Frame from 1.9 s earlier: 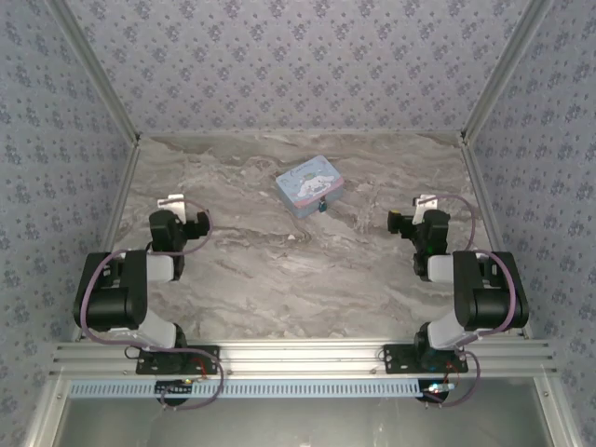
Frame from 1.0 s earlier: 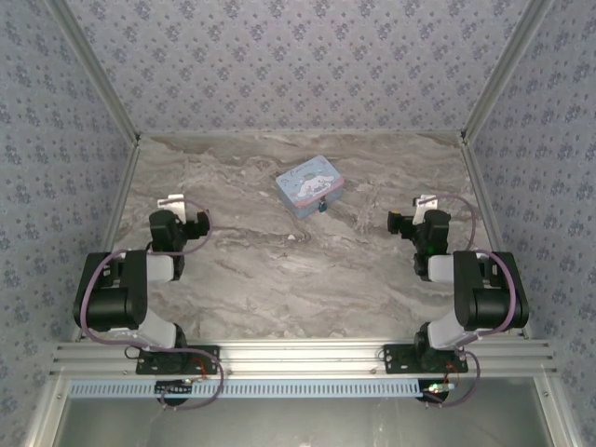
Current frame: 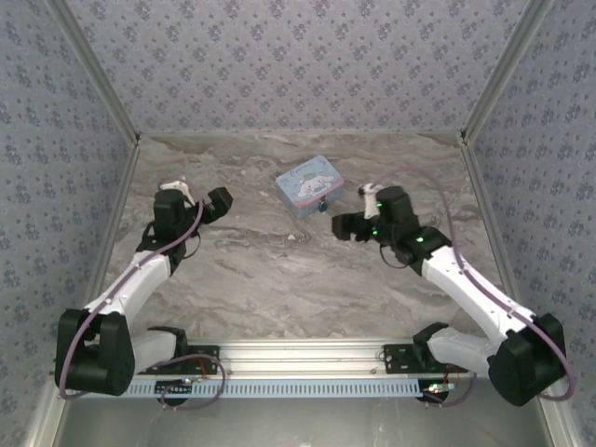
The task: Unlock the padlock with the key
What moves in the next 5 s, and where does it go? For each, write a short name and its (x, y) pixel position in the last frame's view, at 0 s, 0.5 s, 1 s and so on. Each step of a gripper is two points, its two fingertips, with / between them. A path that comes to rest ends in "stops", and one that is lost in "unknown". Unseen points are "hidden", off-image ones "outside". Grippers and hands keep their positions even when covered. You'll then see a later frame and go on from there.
robot's left gripper: (201, 205)/(225, 192) (205, 208)/(226, 192) (203, 208)/(224, 192) (203, 210)/(224, 193) (202, 210)/(224, 194) (205, 211)/(226, 194) (225, 203)/(241, 183) (263, 212)/(266, 188) (283, 223)/(282, 203) (286, 219)/(285, 205) (286, 217)/(286, 211)
robot's right gripper: (336, 220)/(363, 217) (296, 246)/(312, 239) (285, 250)/(298, 244) (282, 254)/(293, 249) (287, 251)/(288, 251) (303, 246)/(304, 246) (309, 227)/(310, 227) (313, 205)/(313, 205) (305, 200)/(306, 200) (294, 211)/(294, 211) (293, 212)/(293, 212)

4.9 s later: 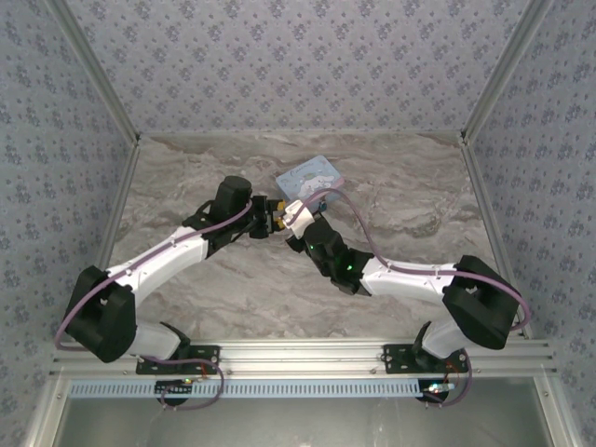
small silver key: hidden (286, 199) (292, 184) (300, 173) (306, 177) (307, 179) (306, 180) (314, 188) (324, 198) (334, 209) (336, 212)
robot's left gripper: (286, 218)/(286, 209) (286, 212)/(286, 212) (286, 175)/(286, 175) (297, 163)/(297, 163) (307, 166)/(307, 166) (308, 168)/(308, 168) (308, 168)/(308, 168) (307, 169)/(307, 169) (288, 173)/(306, 169) (278, 207)/(303, 195) (278, 213)/(303, 200)
robot's right gripper: (293, 212)/(293, 212) (292, 217)/(300, 211) (317, 202)/(329, 197) (315, 191)/(319, 192) (312, 182)/(313, 182) (307, 182)/(308, 182) (308, 182)/(308, 182) (309, 181)/(309, 181) (319, 194)/(319, 194) (339, 213)/(339, 213) (342, 218)/(342, 218)

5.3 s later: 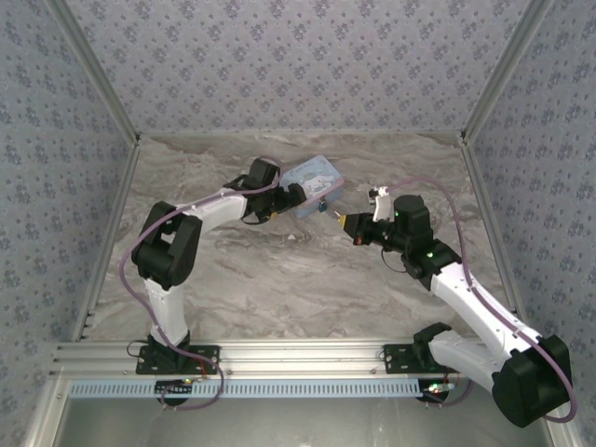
light blue cartoon tin box: (310, 186) (304, 191) (291, 192) (291, 192) (291, 192) (291, 192) (298, 196) (304, 199) stops
small teal padlock: (322, 206) (313, 213) (292, 215) (292, 215) (292, 215) (292, 215) (292, 218) hidden hidden hidden hidden
small silver key: (337, 214) (336, 216) (335, 218) (341, 221) (347, 224) (349, 224) (353, 222) (353, 222) (347, 224) (342, 227) (324, 213)
robot's left gripper: (275, 213)/(300, 200) (260, 220)/(285, 207) (239, 214)/(264, 200) (268, 189)/(297, 184) (301, 191)/(329, 191) (310, 192)/(338, 193) (312, 202)/(341, 205) (318, 207)/(346, 210) (292, 186)/(322, 192) (265, 213)/(292, 217) (273, 227)/(293, 228)
robot's right gripper: (342, 219)/(342, 219) (341, 221)/(341, 221) (340, 222)/(340, 222) (345, 224)/(345, 224) (350, 227)/(351, 227) (350, 227)/(351, 227) (356, 224)/(357, 224) (362, 225)/(363, 225) (359, 229)/(360, 229) (344, 230)/(345, 230) (317, 213)/(317, 213)

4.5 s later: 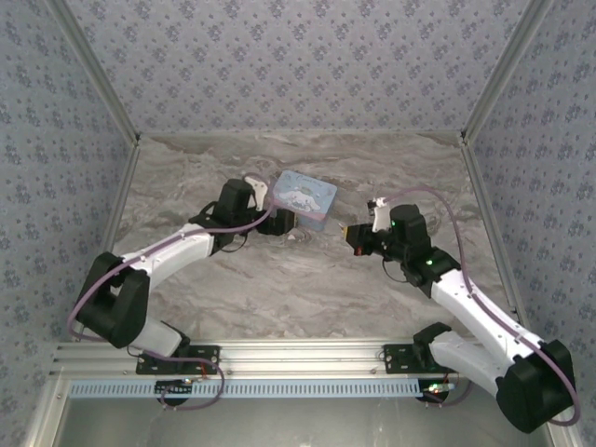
small silver key: (342, 227) (324, 213) (305, 199) (305, 199) (305, 199) (305, 199) (305, 199) (305, 199) (305, 199) (305, 199) (309, 208)
robot's left gripper: (265, 212)/(292, 217) (273, 227)/(293, 227) (277, 228)/(296, 228) (281, 226)/(299, 225) (290, 223)/(304, 223) (293, 222)/(304, 222) (298, 224)/(306, 223) (298, 224)/(304, 222) stops
robot's right gripper: (345, 230)/(345, 230) (317, 214)/(318, 214) (306, 202)/(307, 202) stops

